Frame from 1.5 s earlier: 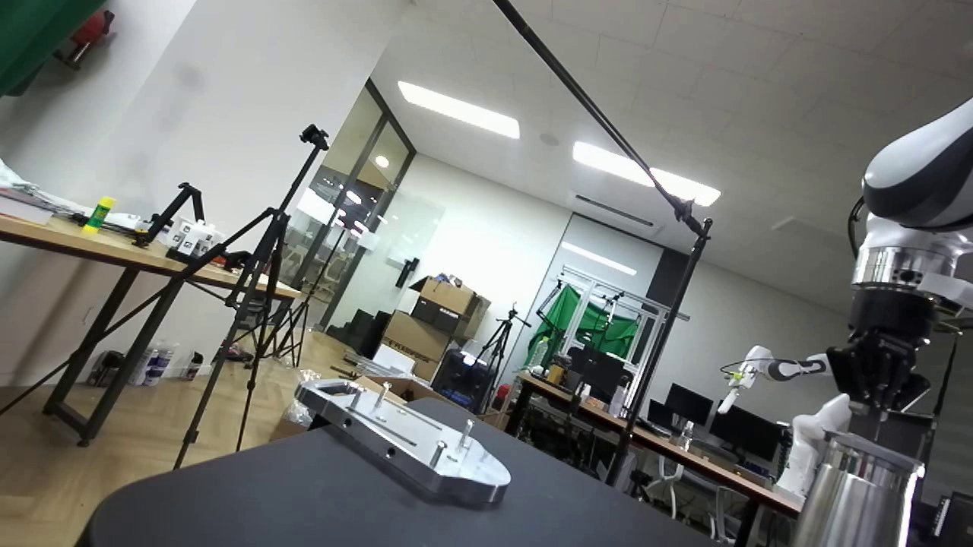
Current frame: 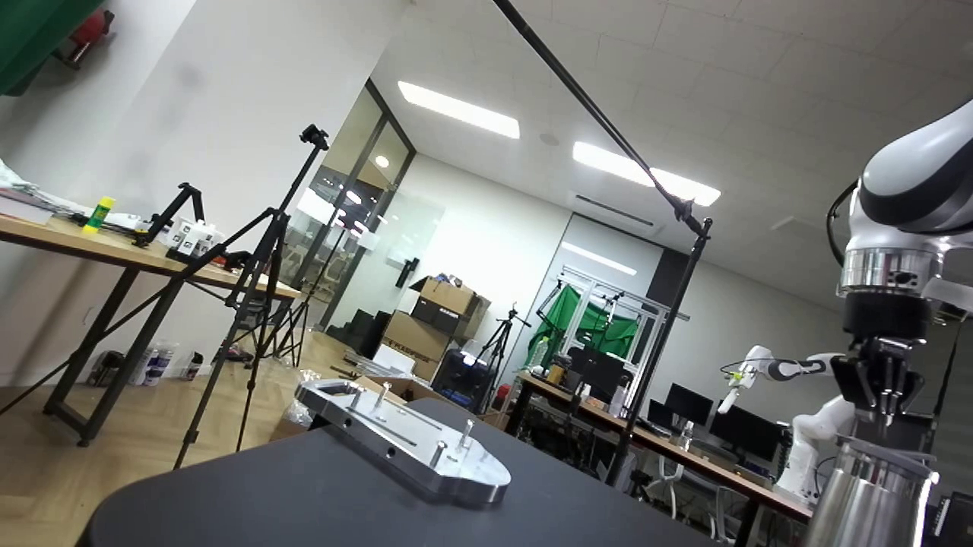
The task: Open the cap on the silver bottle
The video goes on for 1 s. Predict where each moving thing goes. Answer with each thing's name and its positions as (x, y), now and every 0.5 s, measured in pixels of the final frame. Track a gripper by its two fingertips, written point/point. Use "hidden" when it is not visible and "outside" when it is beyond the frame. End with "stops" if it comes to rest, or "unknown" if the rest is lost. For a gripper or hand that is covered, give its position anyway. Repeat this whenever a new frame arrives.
black robot gripper: (873, 451)/(888, 453) (882, 445)/(897, 447) (950, 403)/(968, 404)

